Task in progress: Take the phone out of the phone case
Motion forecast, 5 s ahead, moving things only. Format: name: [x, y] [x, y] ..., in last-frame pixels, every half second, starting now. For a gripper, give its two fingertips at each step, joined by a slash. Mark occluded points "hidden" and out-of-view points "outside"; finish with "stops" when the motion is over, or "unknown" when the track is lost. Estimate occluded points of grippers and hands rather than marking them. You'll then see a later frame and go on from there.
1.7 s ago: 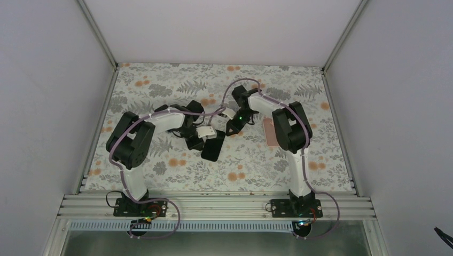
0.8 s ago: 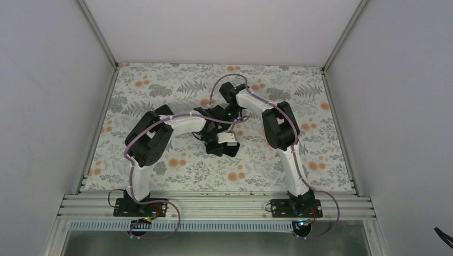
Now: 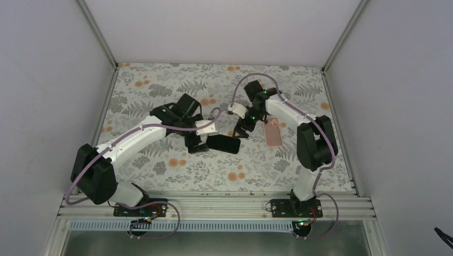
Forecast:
black phone: [223, 144] [223, 144] [223, 144] [223, 144] [223, 144] [221, 141] [218, 133] [215, 125] [213, 120] [212, 117] [215, 119]
black phone case: [223, 144] [223, 144] [223, 144] [223, 144] [223, 144] [221, 141] [218, 133] [215, 125] [213, 120] [212, 117] [215, 119]
left gripper: [208, 149]/[207, 142] [199, 132]/[194, 124] [197, 126]/[191, 117] [198, 125]/[192, 116] [201, 125]/[195, 115] [204, 125]/[200, 117] [204, 123]/[204, 117] [201, 121]/[202, 115] [199, 119]/[201, 113] [200, 117]/[202, 112] [203, 120]/[205, 115]
right gripper: [234, 133]/[247, 138] [233, 147]/[239, 138] [232, 152]/[235, 139] [230, 153]/[234, 139] [229, 153]/[232, 139] [227, 149]/[230, 136] [224, 141]/[228, 128] [222, 134]/[226, 122] [227, 126]/[234, 121] [238, 115]/[252, 122] [236, 120]/[251, 126]

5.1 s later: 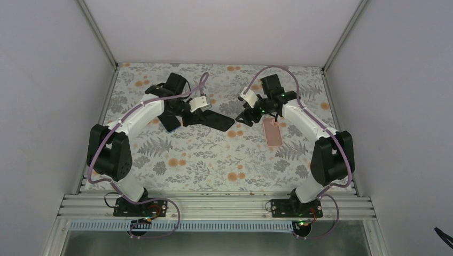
black phone: [216, 120] [217, 121] [217, 122] [218, 122] [219, 122] [219, 122] [219, 121] [219, 120] [223, 127] stops
black phone case: [216, 120] [217, 121] [217, 122] [218, 122] [219, 122] [219, 122] [219, 121] [219, 120] [223, 127] stops
left gripper: [203, 120]/[205, 115] [205, 121]/[207, 116] [205, 122]/[207, 117] [206, 122]/[208, 117] [207, 122]/[209, 117] [207, 122]/[209, 117] [207, 121]/[209, 116] [207, 120]/[210, 115] [210, 125]/[212, 120] stops
right gripper: [236, 120]/[251, 126] [236, 121]/[249, 127] [236, 122]/[250, 128] [236, 126]/[250, 131] [237, 127]/[251, 132] [238, 127]/[251, 131] [238, 125]/[252, 130] [239, 124]/[252, 129] [243, 116]/[254, 123] [243, 108]/[254, 115] [245, 128]/[260, 133]

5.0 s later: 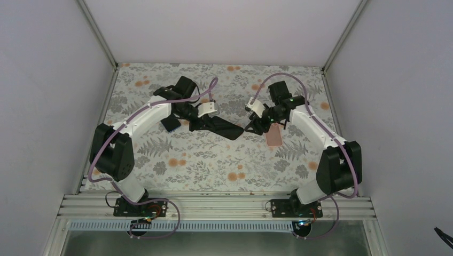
right gripper: [245, 129]/[260, 134] [244, 130]/[260, 135] [244, 129]/[259, 134] [244, 125]/[259, 131] [245, 131]/[260, 136] [244, 132]/[259, 136] [243, 131]/[258, 135] [239, 127]/[253, 131] [237, 124]/[250, 128] [236, 124]/[248, 128] [229, 126]/[242, 131]

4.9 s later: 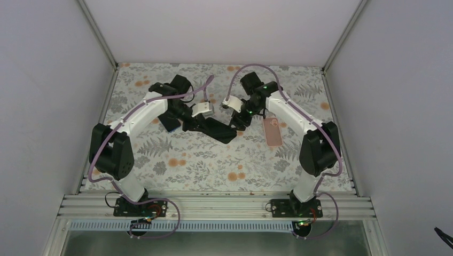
black phone: [218, 130] [214, 138] [211, 142] [212, 144] [210, 134] [204, 127] [211, 110] [221, 81] [225, 62] [224, 58] [222, 59]
black phone case: [218, 130] [214, 138] [211, 142] [212, 144] [210, 134] [204, 127] [211, 110] [221, 81] [225, 62] [224, 58] [222, 59]
left gripper: [204, 127]/[207, 122] [201, 133]/[204, 129] [199, 138]/[202, 133] [200, 139]/[203, 134] [202, 130]/[207, 128] [201, 123]/[206, 121] [207, 108]/[212, 106] [210, 83]/[222, 92] [211, 70]/[227, 84] [211, 69]/[228, 81] [207, 68]/[226, 81]
right gripper: [230, 126]/[243, 130] [221, 129]/[234, 136] [217, 134]/[228, 141] [219, 134]/[228, 142] [220, 132]/[224, 137] [213, 124]/[216, 129] [220, 108]/[222, 112] [229, 84]/[230, 89] [233, 68]/[233, 75] stops

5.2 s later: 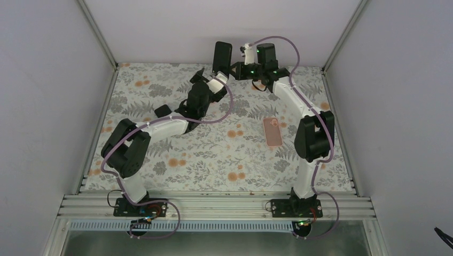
black phone: [222, 60] [222, 60] [222, 61] [222, 59] [222, 58] [223, 57] [225, 56] [226, 57] [227, 60] [229, 63] [228, 69]
black phone case: [222, 60] [222, 60] [222, 61] [222, 59] [222, 58] [223, 57] [225, 56] [226, 57] [227, 60] [229, 63] [228, 69]
left gripper: [204, 67]/[225, 82] [207, 68]/[226, 82] [209, 66]/[227, 81] [208, 64]/[227, 80] [206, 64]/[226, 79] [204, 65]/[222, 75] [213, 67]/[222, 71] [218, 68]/[223, 71] [220, 70]/[224, 72] [221, 72]/[224, 75] [221, 74]/[224, 77]

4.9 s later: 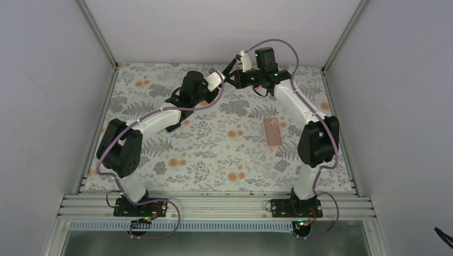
black phone: [228, 69] [227, 71] [218, 68] [223, 64] [229, 62] [227, 59] [228, 59] [227, 58] [224, 57] [225, 57] [229, 59]
black phone case: [228, 69] [227, 71] [218, 68] [223, 64] [229, 62] [227, 59] [228, 59] [227, 58] [224, 57] [230, 55] [249, 52]
left gripper: [222, 74]/[224, 77] [220, 76]/[223, 78] [210, 72]/[213, 75] [215, 71]/[218, 73] [223, 70]/[226, 72] [221, 69]/[224, 71] stops
right gripper: [226, 76]/[226, 81] [226, 77]/[226, 82] [244, 73]/[249, 78] [234, 83]/[237, 87] [229, 76]/[231, 83] [228, 73]/[229, 79] [227, 69]/[229, 77] [227, 70]/[228, 78] [225, 69]/[226, 77] [229, 69]/[232, 75] [247, 66]/[251, 66]

